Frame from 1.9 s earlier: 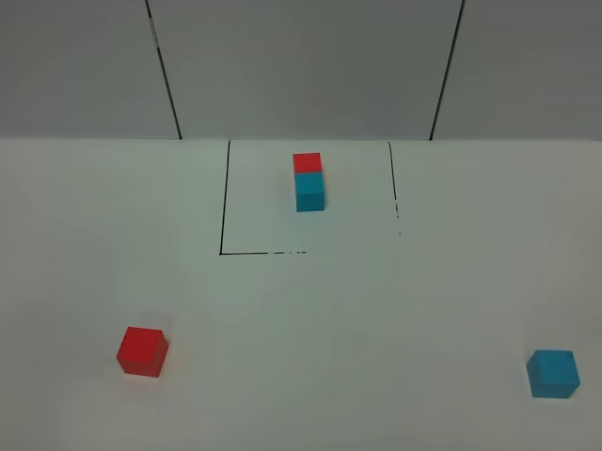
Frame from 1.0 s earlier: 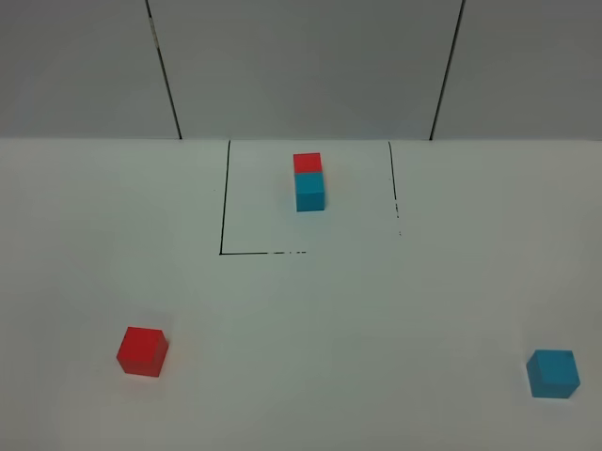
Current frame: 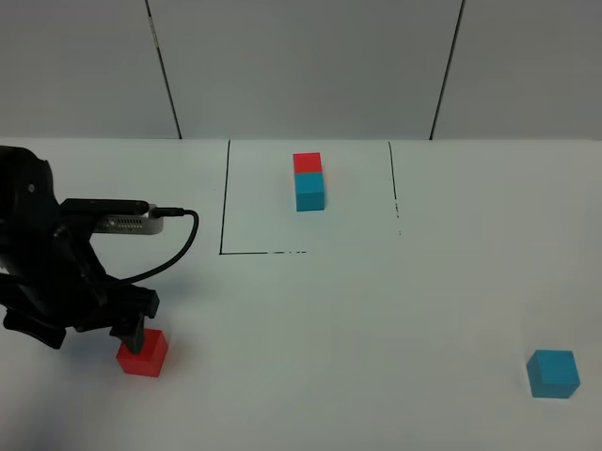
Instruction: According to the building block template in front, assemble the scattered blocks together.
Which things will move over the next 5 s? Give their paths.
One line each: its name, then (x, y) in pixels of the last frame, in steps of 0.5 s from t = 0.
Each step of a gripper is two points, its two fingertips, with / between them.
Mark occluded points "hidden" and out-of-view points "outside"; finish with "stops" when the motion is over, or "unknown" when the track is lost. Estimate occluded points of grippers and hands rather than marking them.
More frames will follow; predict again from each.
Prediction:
red cube: (142, 351) (142, 351) (142, 351) (142, 342) (163, 311) (233, 292) (257, 298) (263, 302) stops
left gripper: (57, 347)/(136, 351) (85, 348)/(159, 354) (105, 352)/(170, 358) (117, 347)/(163, 356) (146, 308)/(176, 330) (232, 285)/(226, 324) (256, 289)/(246, 332) (261, 294)/(250, 336) (265, 286)/(254, 344) (262, 243)/(253, 307) (166, 253)/(172, 293)

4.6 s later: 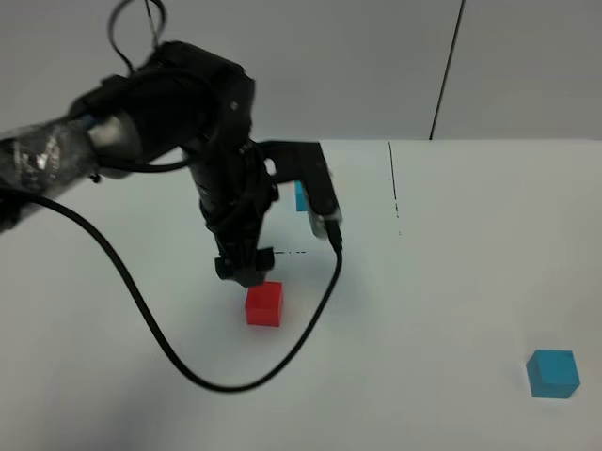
left gripper: (259, 225)/(250, 284) (129, 264)/(142, 297) (0, 303)/(33, 310) outside outside outside outside outside outside outside outside

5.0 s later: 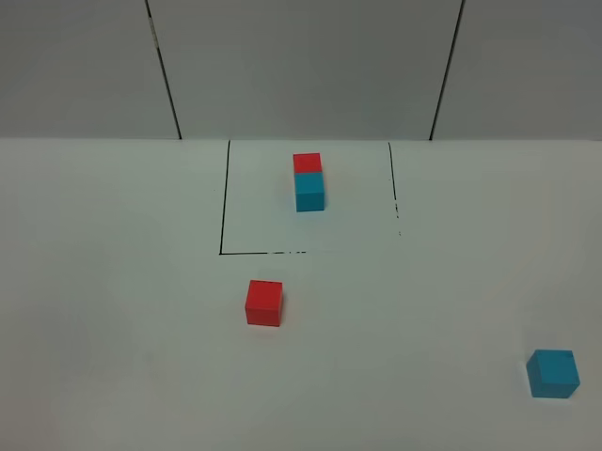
blue cube: (553, 374) (553, 374) (553, 374) (551, 374) (515, 344) (446, 285) (349, 293) (333, 297) (316, 301) (306, 304) (300, 305)
right gripper: outside (544, 375)/(600, 382) (519, 376)/(596, 385) (510, 380)/(585, 387) (501, 366)/(531, 354) (445, 325)/(449, 282) (359, 325)/(354, 284) (339, 329)/(337, 288) (319, 334)/(320, 291) (308, 336)/(310, 294) (303, 338)/(305, 295)

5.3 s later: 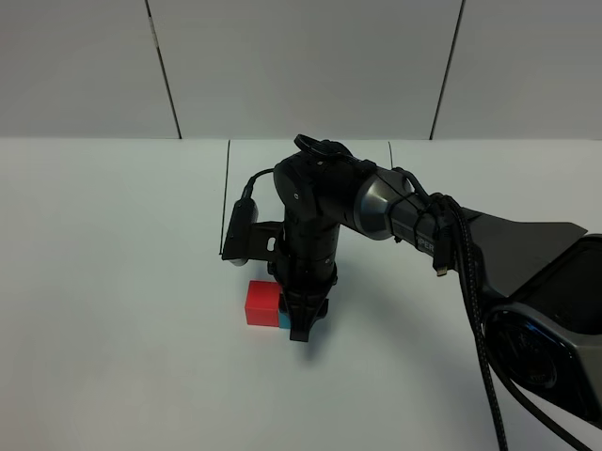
right gripper: (299, 339)/(302, 296) (302, 339)/(302, 296) (298, 332)/(301, 283) (301, 278)/(324, 221) (377, 178)/(419, 152) (409, 219)/(398, 185) (348, 268)/(346, 220) (290, 324)/(291, 257) (272, 348)/(274, 274) (277, 353)/(279, 280) (273, 349)/(277, 295)

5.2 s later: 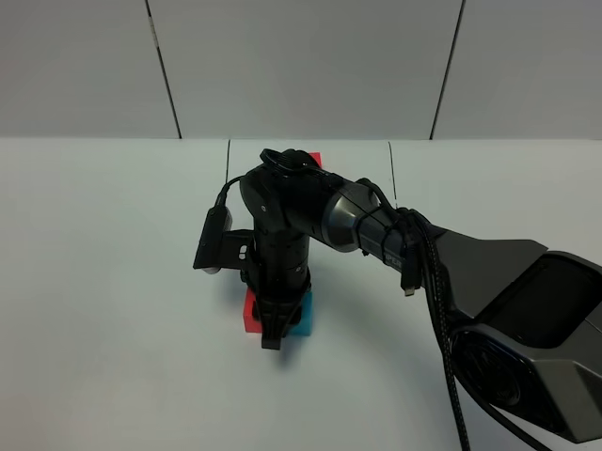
red cube: (262, 310) hidden hidden hidden hidden hidden hidden (296, 279) stops
blue cube: (295, 313) (295, 303) (297, 293) (298, 293) (299, 301) (299, 307) stops
right gripper: (271, 347)/(276, 303) (270, 306)/(304, 285) (276, 289)/(316, 284) (277, 289)/(318, 287) (279, 297)/(318, 295) (277, 289)/(325, 287) (270, 247)/(340, 245) (264, 206)/(356, 203) (436, 184)/(530, 189) outside outside

